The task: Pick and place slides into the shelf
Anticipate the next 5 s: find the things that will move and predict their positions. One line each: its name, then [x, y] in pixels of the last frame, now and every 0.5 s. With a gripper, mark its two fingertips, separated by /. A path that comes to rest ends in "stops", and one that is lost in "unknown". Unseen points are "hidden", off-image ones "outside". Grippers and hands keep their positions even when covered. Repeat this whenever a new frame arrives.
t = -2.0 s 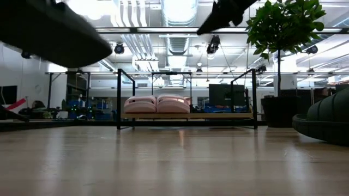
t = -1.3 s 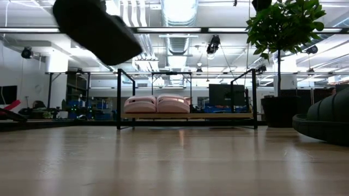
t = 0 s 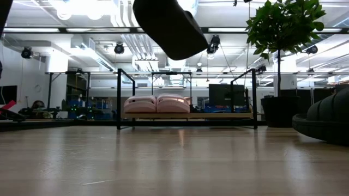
black slide sandal: [168, 24] [179, 17] [183, 14] [186, 11] [179, 9] [173, 6] [172, 3] [180, 0] [187, 0] [194, 2] [202, 4]
robot's left gripper: [174, 29]/[174, 29] [184, 19]/[184, 19] [189, 16]/[189, 16] [192, 13]/[192, 13] [193, 14]/[193, 14] [180, 12]/[180, 12] outside outside outside outside outside
robot's right gripper: outside outside outside outside outside outside [212, 9]/outside [206, 13]/[204, 4] [203, 10]/[203, 8] [211, 9]/[211, 8] [214, 25]/[214, 23]

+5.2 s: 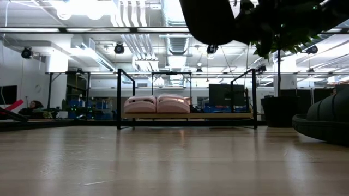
black slide sandal: [205, 5] [203, 9] [196, 9] [186, 9] [176, 8] [171, 11] [168, 18] [166, 23] [166, 24] [170, 23] [176, 27]
robot's left gripper: outside outside outside outside outside outside [153, 4]/[152, 6] [153, 5]/[153, 7] [154, 3]/[153, 5] outside/[156, 1] outside
robot's right gripper: [214, 33]/[214, 32] [214, 40]/[214, 39] [214, 41]/[214, 39] [214, 40]/[214, 39] [213, 36]/[212, 33] [209, 19]/[210, 18] [194, 10]/[196, 10] [178, 23]/[179, 19] [180, 33]/[182, 29] [180, 34]/[181, 32] [183, 34]/[183, 34]

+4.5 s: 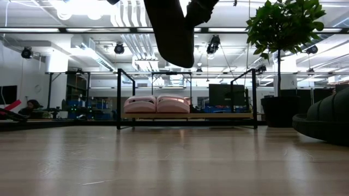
black slide sandal: [170, 23] [176, 27] [183, 29] [190, 35] [198, 63] [203, 84] [204, 93] [205, 98] [206, 101] stops
robot's left gripper: outside/[156, 1] outside outside outside outside outside outside outside stops
robot's right gripper: [180, 34]/[181, 32] [183, 34]/[183, 34] [184, 35]/[184, 35] [190, 34]/[190, 34] [200, 62]/[200, 62] [201, 79]/[201, 79] [200, 89]/[200, 89] [199, 93]/[199, 92] [199, 95]/[198, 89] [200, 95]/[200, 88] [201, 93]/[203, 87]

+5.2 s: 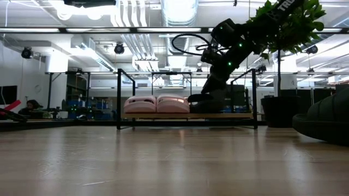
robot's left gripper: outside outside outside [111, 1]/outside [111, 1]/outside [111, 1]/outside [111, 1]/outside [111, 3]/[109, 1] [111, 4]/[109, 2] [112, 6]/[111, 5] [116, 8]/[115, 6]
robot's right gripper: [202, 93]/[203, 88] [214, 91]/[213, 88] [222, 100]/[222, 100] [221, 104]/[221, 104] [220, 105]/[220, 105] [218, 105]/[218, 105] [218, 102]/[217, 102] [217, 73]/[216, 73] [231, 19]/[224, 22] outside outside/[327, 36]

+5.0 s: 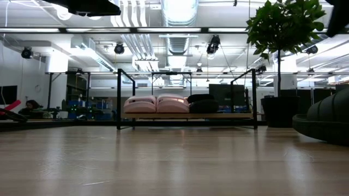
black slide sandal: [334, 118] [334, 118] [333, 119] [332, 119] [300, 51] [239, 36] [220, 30] [218, 56] [225, 72] [228, 84] [231, 84]
robot's left gripper: [116, 8]/[115, 6] [118, 12]/[117, 11] [117, 12]/[117, 11] [118, 12]/[117, 11] [117, 12]/[117, 11] [115, 9]/[115, 8] [112, 5]/[112, 3] [110, 2]/outside [109, 5]/[110, 4] stops
robot's right gripper: outside/[327, 36] outside outside/[342, 97] [347, 101]/[346, 100] [266, 48]/[266, 48] [237, 34]/[237, 34] [213, 18]/[213, 17] [211, 51]/[211, 50] [217, 64]/[217, 64] [219, 79]/[219, 79] [224, 74]/[224, 74]

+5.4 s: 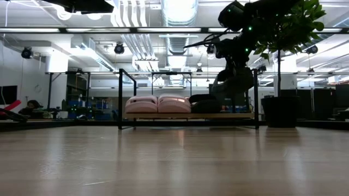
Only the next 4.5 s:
black slide sandal: [233, 83] [236, 91] [236, 101] stops
robot's right gripper: [225, 76]/[225, 76] [226, 86]/[226, 86] [224, 96]/[224, 96] [225, 98]/[224, 95] [227, 95]/[226, 89] [219, 86]/[219, 81] [198, 39]/[200, 40] [207, 33]/[207, 34] [238, 40]/[238, 40] [265, 31]/[265, 31]

